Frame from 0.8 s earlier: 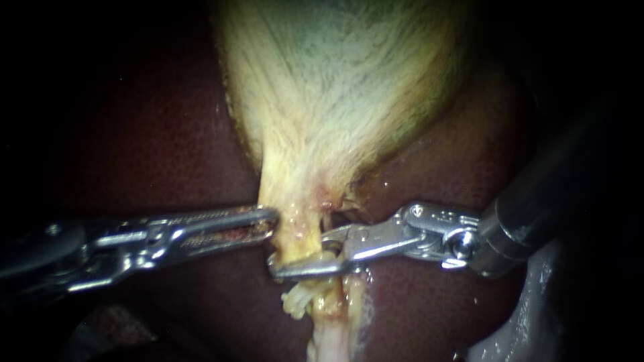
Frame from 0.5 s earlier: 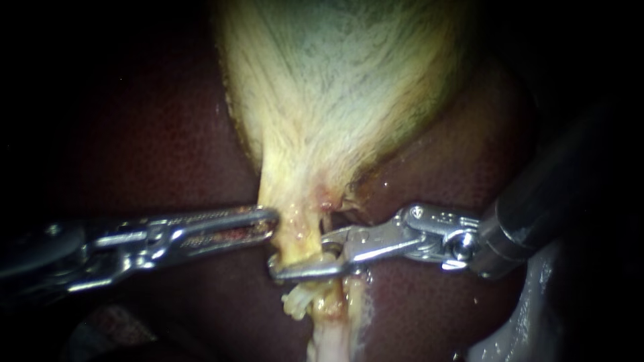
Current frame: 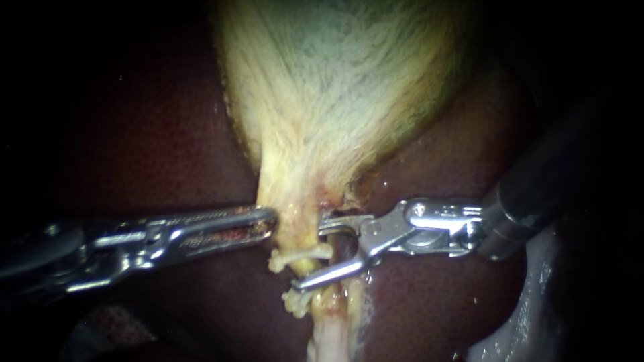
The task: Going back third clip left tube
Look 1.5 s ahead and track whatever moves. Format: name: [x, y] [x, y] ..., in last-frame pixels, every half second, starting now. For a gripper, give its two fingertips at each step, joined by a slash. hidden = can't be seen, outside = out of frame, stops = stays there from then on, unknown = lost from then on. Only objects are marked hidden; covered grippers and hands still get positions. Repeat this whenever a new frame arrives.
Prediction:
white surgical clip: [300, 257] [302, 259] [300, 258] [317, 251]
pale yellow duct: [303, 255] [303, 255] [303, 255] [320, 250]
left gripper: [277, 215]/[273, 227] [276, 216]/[272, 228] [276, 213]/[272, 225] [306, 203]/[302, 214]
right gripper: [297, 226]/[296, 286] [325, 219]/[335, 280] [374, 190]/[382, 252] [376, 198]/[384, 261]

